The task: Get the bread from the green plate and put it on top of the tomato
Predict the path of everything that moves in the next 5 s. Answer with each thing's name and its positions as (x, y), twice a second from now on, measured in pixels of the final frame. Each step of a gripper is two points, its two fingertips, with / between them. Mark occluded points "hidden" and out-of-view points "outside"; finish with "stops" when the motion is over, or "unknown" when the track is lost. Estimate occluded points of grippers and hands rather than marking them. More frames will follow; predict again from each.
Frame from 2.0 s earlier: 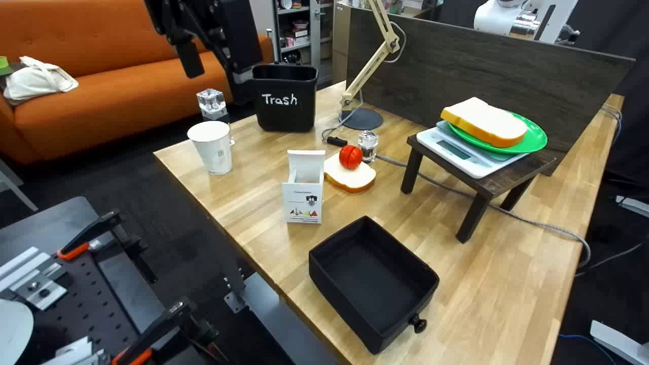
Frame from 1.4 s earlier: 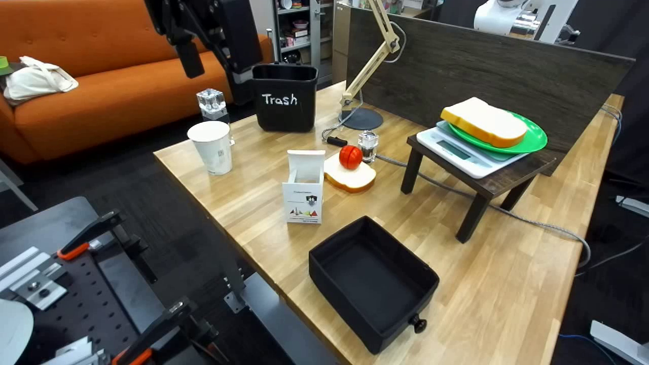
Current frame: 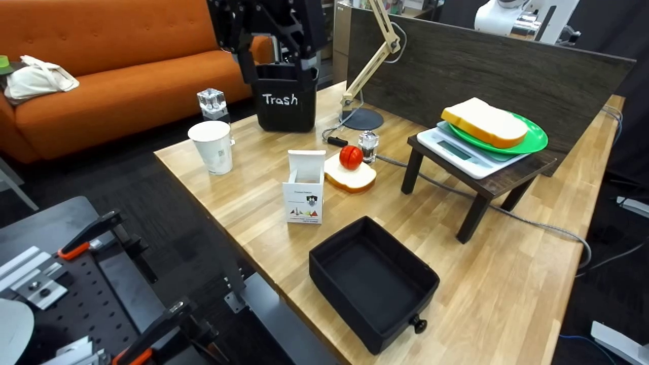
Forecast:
black robot gripper: (250, 81)/(307, 89) (251, 82)/(307, 90) (251, 82)/(307, 90) (256, 73)/(310, 77) (292, 77)/(346, 70) (311, 80)/(366, 69) (322, 82)/(378, 69) (347, 82)/(406, 62) (402, 84)/(455, 47) (423, 86)/(471, 46) (424, 88)/(471, 48)

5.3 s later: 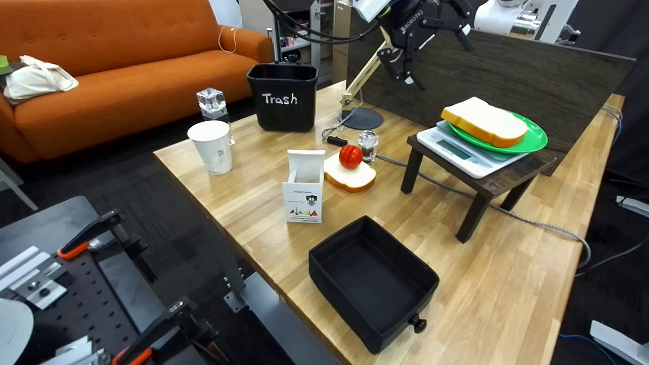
large slice of toy bread: (484, 122) (484, 122) (484, 122) (484, 122) (484, 122) (484, 122) (484, 122) (488, 121) (494, 121) (507, 110) (513, 72)
black robot gripper: (424, 89)/(471, 50) (430, 106)/(473, 66) (435, 118)/(477, 77) (436, 121)/(477, 81) (435, 123)/(476, 83) (435, 123)/(476, 83) (436, 123)/(477, 83) (444, 119)/(474, 92) (458, 109)/(468, 101) (471, 96)/(475, 92) (476, 56)/(481, 50)

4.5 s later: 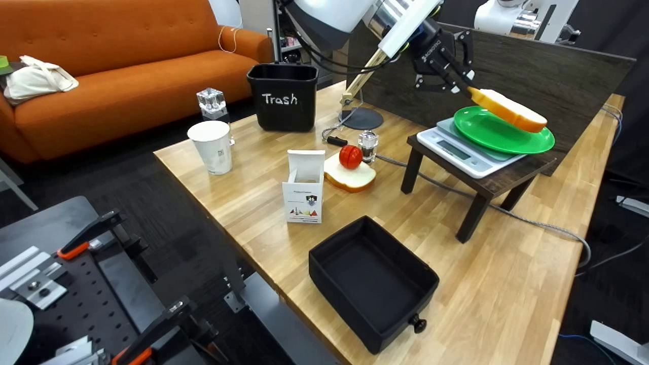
large slice of toy bread: (508, 109) (514, 70) (491, 57) (458, 35) (440, 41) (422, 49) (404, 58) (390, 72) (376, 87) (362, 101) (346, 110)
black robot gripper: (472, 95)/(476, 91) (476, 53)/(481, 47) (457, 33)/(464, 26) (426, 8)/(433, 2) (410, 14)/(417, 9) (394, 23)/(402, 18) (379, 32)/(386, 27) (366, 48)/(373, 43) (353, 63)/(359, 58) (340, 78)/(346, 73) (323, 88)/(329, 84)

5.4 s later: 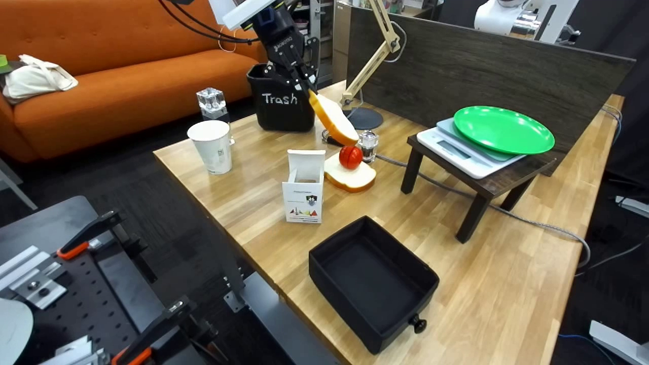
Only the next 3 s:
large slice of toy bread: (334, 118) (342, 133) (344, 138) (345, 142) (346, 152) (342, 161) (338, 169)
black robot gripper: (310, 96)/(316, 92) (319, 113)/(324, 108) (317, 123)/(322, 119) (316, 130)/(322, 126) (307, 152)/(319, 145) (301, 134)/(326, 125) (294, 116)/(333, 105)

